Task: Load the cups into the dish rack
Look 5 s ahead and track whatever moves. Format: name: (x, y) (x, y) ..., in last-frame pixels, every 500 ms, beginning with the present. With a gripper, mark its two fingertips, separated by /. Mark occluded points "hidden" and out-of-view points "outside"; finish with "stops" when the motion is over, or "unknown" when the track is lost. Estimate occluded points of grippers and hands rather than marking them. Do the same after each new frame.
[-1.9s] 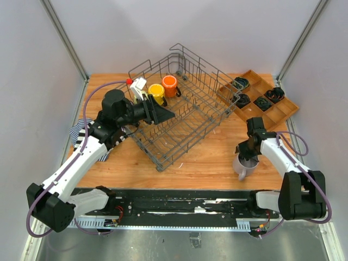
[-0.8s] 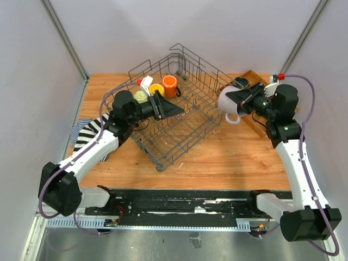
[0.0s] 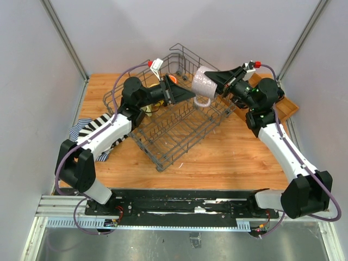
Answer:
lavender mug: (205, 84) (201, 81) (197, 77) (197, 77) (198, 81) (195, 84) (187, 81) (190, 90) (185, 95) hidden hidden
robot's left gripper: (193, 94)/(195, 94) (198, 97)/(200, 97) (201, 96)/(202, 96) (203, 97)/(203, 96) (202, 99)/(202, 98) (197, 102)/(198, 101) (190, 96)/(192, 95) (189, 102)/(192, 102) (182, 106)/(185, 106) (182, 107)/(185, 106) (184, 111)/(187, 110)
robot's right gripper: (205, 72)/(205, 74) (201, 69)/(200, 71) (198, 65)/(197, 67) (199, 66)/(198, 67) (200, 71)/(197, 75) (219, 74)/(214, 83) (234, 86)/(238, 95) (232, 97)/(241, 104) (230, 103)/(239, 110) stops

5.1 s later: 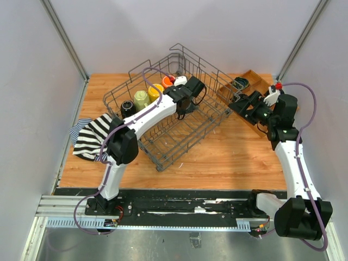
robot's left gripper: (184, 111)/(187, 111) (185, 116)/(188, 116) (186, 120)/(188, 119) (186, 122)/(191, 121) (189, 124)/(198, 123) (176, 112)/(190, 110) (112, 103)/(131, 94) (96, 123)/(115, 119) (102, 132)/(120, 128) (108, 128)/(125, 127) (107, 127)/(124, 126)
robot's right gripper: (230, 105)/(238, 112) (229, 106)/(237, 113) (230, 106)/(238, 113) (229, 107)/(237, 114) (229, 107)/(237, 114) (229, 109)/(237, 116) (227, 110)/(240, 117) (225, 119)/(241, 121) (225, 125)/(241, 125) (224, 127)/(241, 127) (237, 124)/(258, 123)

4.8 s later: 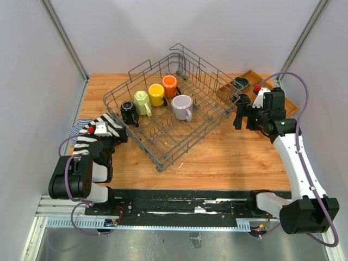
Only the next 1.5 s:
robot's right gripper: (234, 123)/(254, 123) (238, 145)/(258, 143) (235, 137)/(254, 135) (238, 131)/(256, 130)

